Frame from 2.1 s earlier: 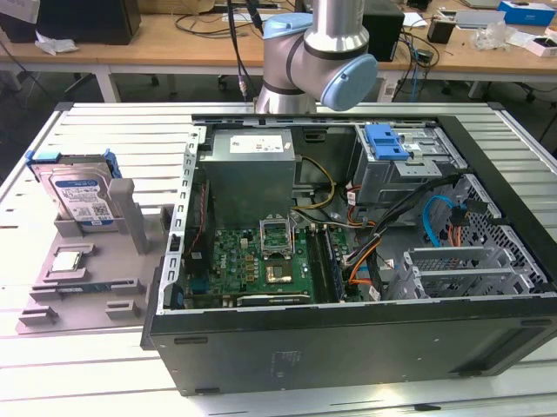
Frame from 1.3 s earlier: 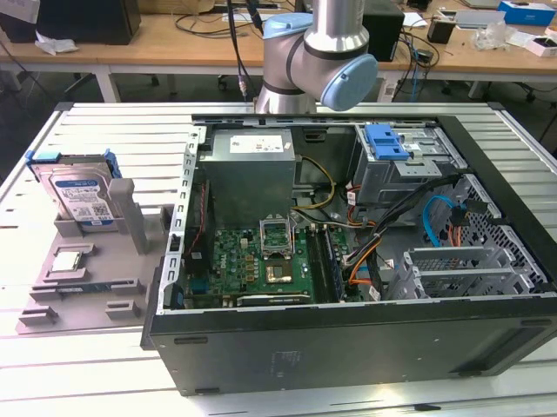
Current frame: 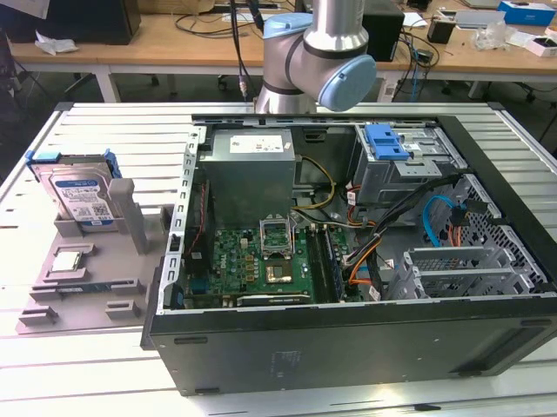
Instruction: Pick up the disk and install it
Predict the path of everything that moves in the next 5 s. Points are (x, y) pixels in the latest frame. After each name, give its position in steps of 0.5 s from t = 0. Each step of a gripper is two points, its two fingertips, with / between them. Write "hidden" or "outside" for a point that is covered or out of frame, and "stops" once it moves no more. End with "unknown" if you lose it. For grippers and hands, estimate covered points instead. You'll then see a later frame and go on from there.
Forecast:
black two-finger gripper: (0, 130)/(17, 109) (1, 135)/(21, 115) (2, 140)/(25, 121) (3, 145)/(29, 128) (7, 150)/(34, 134) (17, 157)/(41, 140) (28, 164)/(48, 146) (39, 171)/(55, 152) (48, 177)/(61, 158) (51, 182)/(64, 163) (54, 187)/(66, 168)

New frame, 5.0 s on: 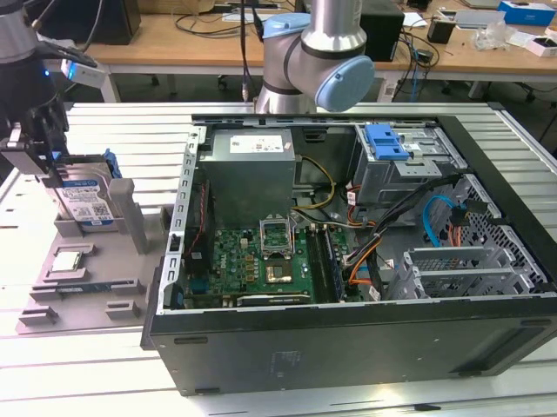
hard disk in blue caddy: (81, 191) (81, 191) (81, 191) (81, 191) (81, 190) (82, 189) (82, 189) (82, 189) (81, 188) (79, 182) (78, 176)
black two-finger gripper: (54, 187)/(66, 168) (56, 190)/(68, 171) (58, 192)/(69, 174) (62, 192)/(70, 176) (63, 190)/(69, 179) (64, 189)/(69, 180) (64, 189)/(69, 180) (64, 189)/(69, 180) (64, 187)/(68, 178) (61, 181)/(65, 172) (58, 175)/(63, 166)

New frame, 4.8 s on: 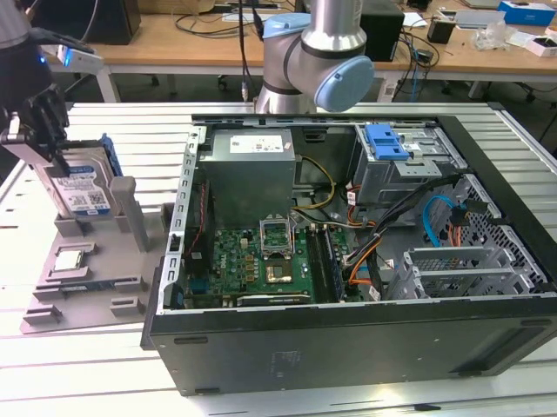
hard disk in blue caddy: (78, 178) (76, 173) (75, 167) (73, 161) (71, 156) (68, 150) (66, 145) (64, 139) (62, 132) (60, 127) (59, 121)
black two-finger gripper: (59, 177)/(64, 169) (57, 172)/(61, 163) (54, 165)/(59, 157) (51, 159)/(56, 150) (48, 152)/(53, 143) (45, 145)/(51, 137) (42, 139)/(48, 131) (39, 132)/(45, 124) (35, 125)/(42, 117) (33, 119)/(39, 111) (30, 114)/(36, 106)

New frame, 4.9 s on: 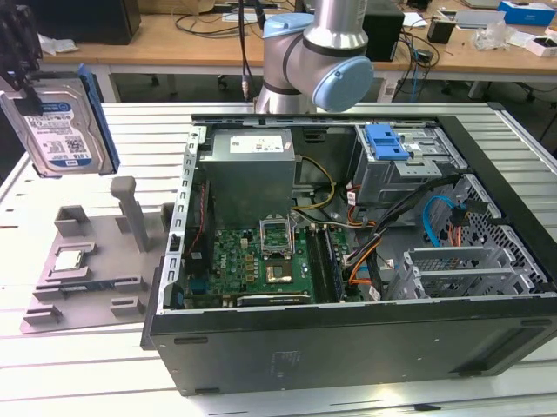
hard disk in blue caddy: (59, 123) (58, 117) (56, 112) (55, 107) (53, 103) (51, 98) (48, 90) (45, 82) (43, 75) (40, 67) (37, 59)
black two-finger gripper: (30, 115)/(37, 107) (28, 109)/(34, 101) (26, 103)/(32, 96) (24, 98)/(30, 91) (21, 93)/(28, 86) (18, 88)/(25, 81) (15, 79)/(22, 72) (11, 71)/(18, 64) (7, 62)/(14, 56) (5, 54)/(11, 48) (3, 45)/(8, 39)

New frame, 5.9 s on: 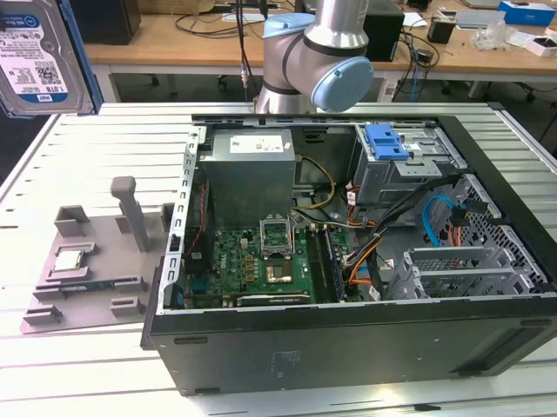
hard disk in blue caddy: (32, 45) (29, 36) (25, 26) (22, 17) (18, 7) (27, 6) (35, 6) (44, 5) (56, 4) (76, 4) (95, 4)

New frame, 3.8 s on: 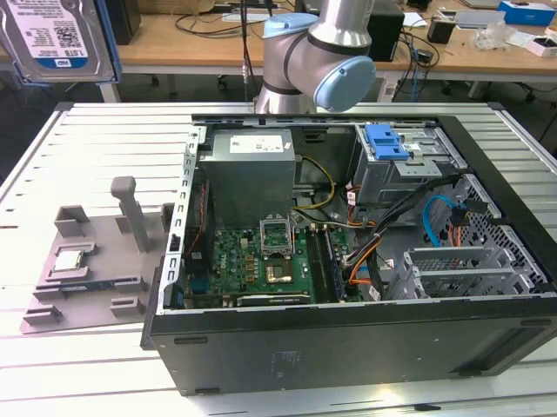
hard disk in blue caddy: (49, 4) (68, 4) (88, 4) (106, 4) (123, 4) (141, 4) (161, 4) (171, 4) (189, 4) (202, 4) (214, 4)

